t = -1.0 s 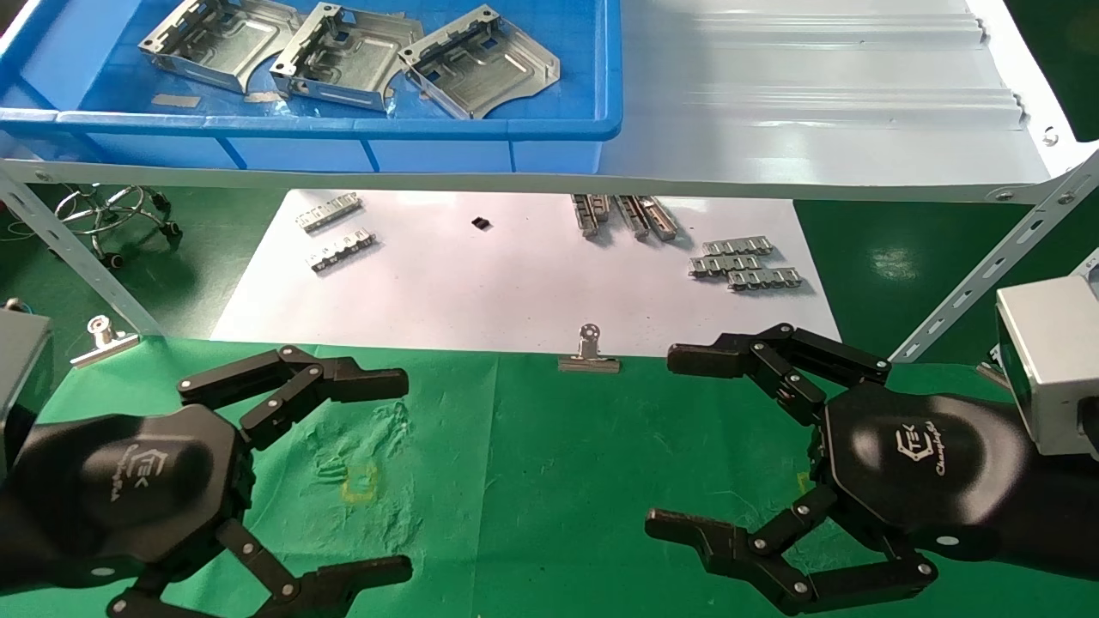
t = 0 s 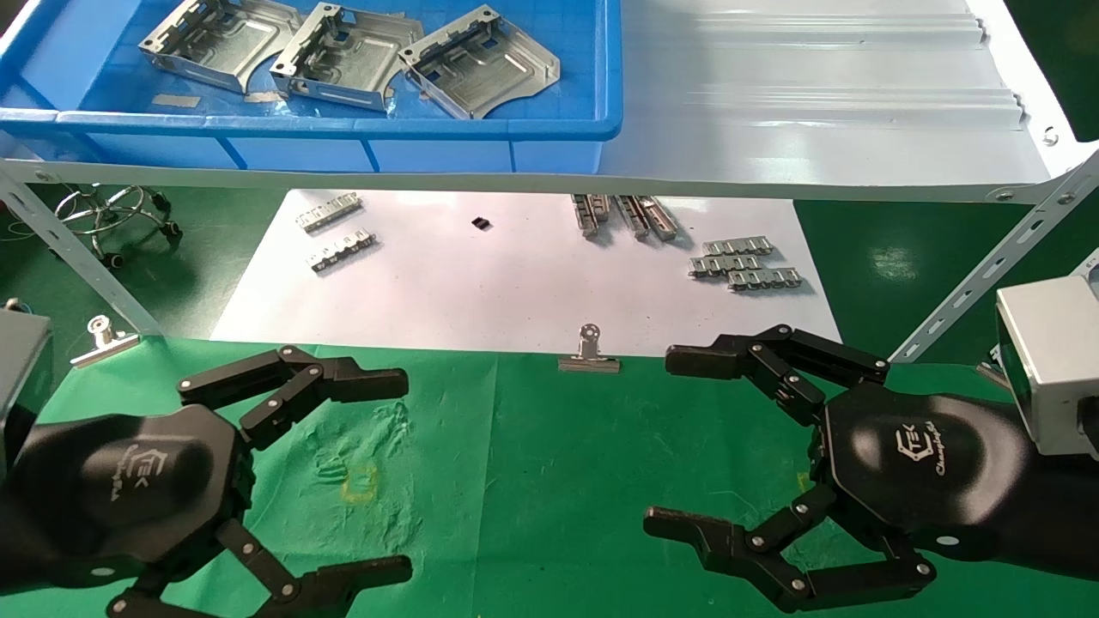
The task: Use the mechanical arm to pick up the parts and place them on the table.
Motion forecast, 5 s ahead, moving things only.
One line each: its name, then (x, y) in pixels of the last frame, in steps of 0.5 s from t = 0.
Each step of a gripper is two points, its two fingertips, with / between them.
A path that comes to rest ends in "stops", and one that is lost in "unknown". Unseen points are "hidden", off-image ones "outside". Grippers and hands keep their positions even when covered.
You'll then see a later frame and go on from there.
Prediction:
stamped metal bracket: (345, 57) (345, 57) (345, 57) (345, 57) (345, 57) (344, 58) (337, 61) (328, 52) (321, 10) (352, 17) (337, 203)
robot's left gripper: (373, 547)/(375, 402) (405, 305)/(375, 212) (406, 80)/(355, 27) (364, 29)/outside (341, 35)/(279, 1) (336, 51)/(290, 26) (323, 58)/(304, 47) (305, 36)/(296, 30) outside outside (339, 178)/(336, 163)
robot's right gripper: (602, 525)/(618, 370) (592, 508)/(607, 380) (581, 470)/(589, 407) (580, 445)/(582, 429) stops

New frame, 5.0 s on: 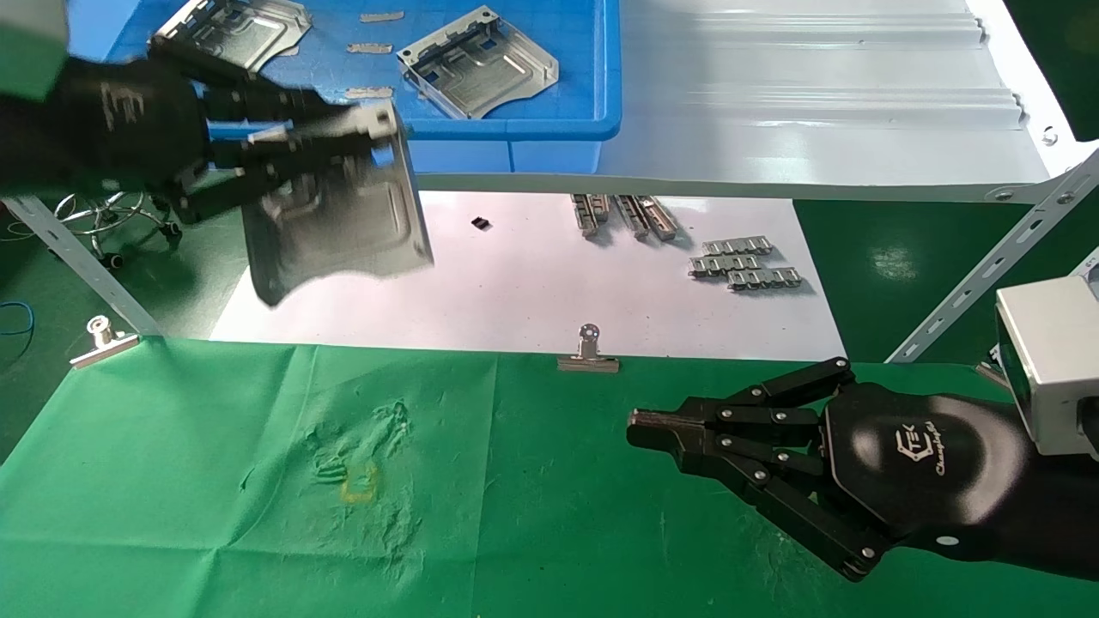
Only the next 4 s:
stamped metal bracket: (337, 203) (333, 450) (328, 527) (339, 510) (346, 500) stops
robot's left gripper: (339, 178)/(336, 163) (345, 426)/(347, 413) (353, 483)/(356, 470) (361, 475)/(363, 464) (362, 473)/(364, 460) (368, 455)/(370, 425) (386, 462)/(385, 396) (397, 475)/(393, 383) (393, 494)/(389, 384)
robot's right gripper: (580, 441)/(581, 433) (580, 441)/(581, 433) (580, 441)/(581, 433) (580, 441)/(581, 433) (580, 441)/(581, 433) (580, 441)/(581, 433) (580, 442)/(581, 432) (580, 460)/(586, 415) (588, 497)/(601, 387)

